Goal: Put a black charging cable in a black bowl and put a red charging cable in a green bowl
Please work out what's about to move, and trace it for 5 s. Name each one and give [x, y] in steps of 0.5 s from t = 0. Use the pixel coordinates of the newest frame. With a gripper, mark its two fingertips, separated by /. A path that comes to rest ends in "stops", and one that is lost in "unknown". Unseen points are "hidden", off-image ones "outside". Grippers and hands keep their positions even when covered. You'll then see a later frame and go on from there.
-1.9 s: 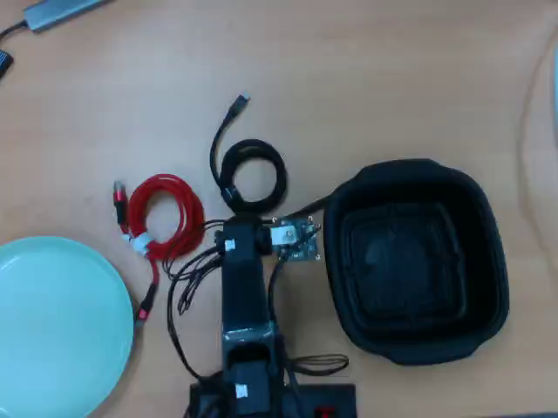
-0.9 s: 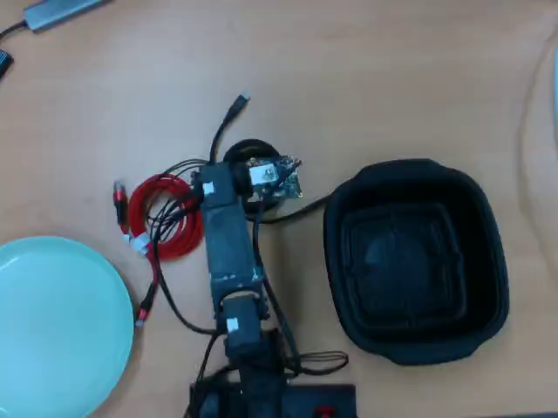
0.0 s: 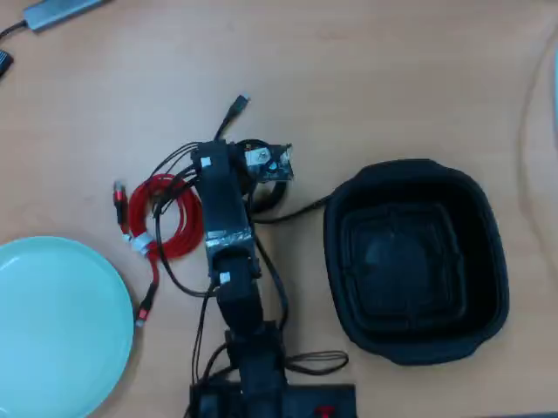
black charging cable: [252, 175] [252, 175] [252, 175] [252, 175] [239, 169] [224, 165] [239, 171] [311, 198] [346, 222] [365, 232] [368, 225]
gripper: [255, 183]/[227, 211] [252, 187]/[224, 213] [253, 190]/[225, 216] [248, 195]/[225, 216] [227, 209]/[225, 211] [214, 184]/[212, 186] [235, 185]/[233, 188] [310, 209]/[307, 210] [345, 234]/[341, 235] [370, 252]/[367, 253] [391, 256]/[384, 256]

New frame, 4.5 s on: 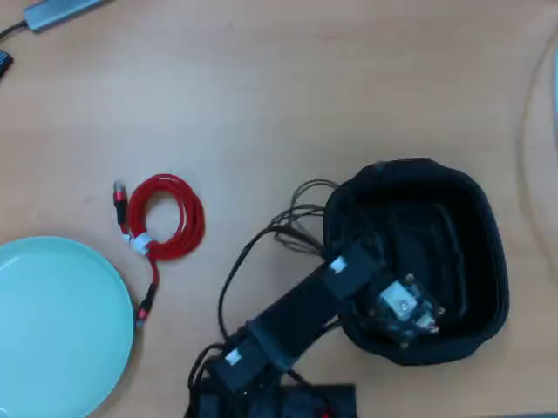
red charging cable: [161, 223] [161, 223] [161, 223] [161, 223] [161, 223] [161, 223] [161, 223] [162, 223] [160, 216] [149, 213] [134, 217]
gripper: [372, 253]/[368, 253] [393, 256]/[384, 256] [413, 247]/[380, 250] [331, 165]/[311, 192] [209, 159]/[209, 191] [148, 199]/[165, 223] [169, 226]/[177, 249] [187, 237]/[189, 261] [176, 245]/[181, 268] [165, 250]/[167, 260] [142, 238]/[143, 241]

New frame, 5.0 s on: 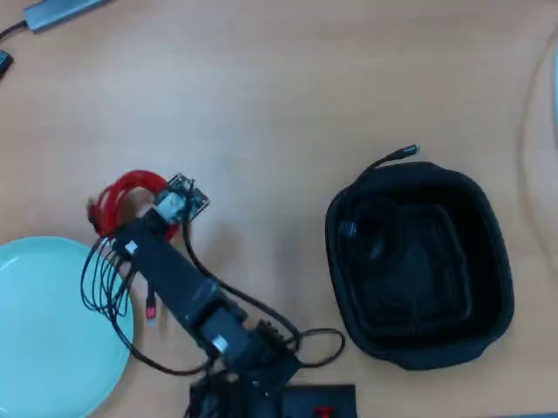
red charging cable: [134, 217] [106, 215] [64, 263] [22, 311] [15, 320] [20, 320] stops
gripper: [142, 238]/[143, 241] [113, 237]/[115, 241] [74, 301]/[76, 303] [45, 334]/[48, 336] outside/[42, 349] [99, 227]/[118, 272] [208, 173]/[217, 215] [239, 194]/[247, 239] [252, 215]/[257, 255] [261, 233]/[263, 273] [261, 239]/[263, 279]

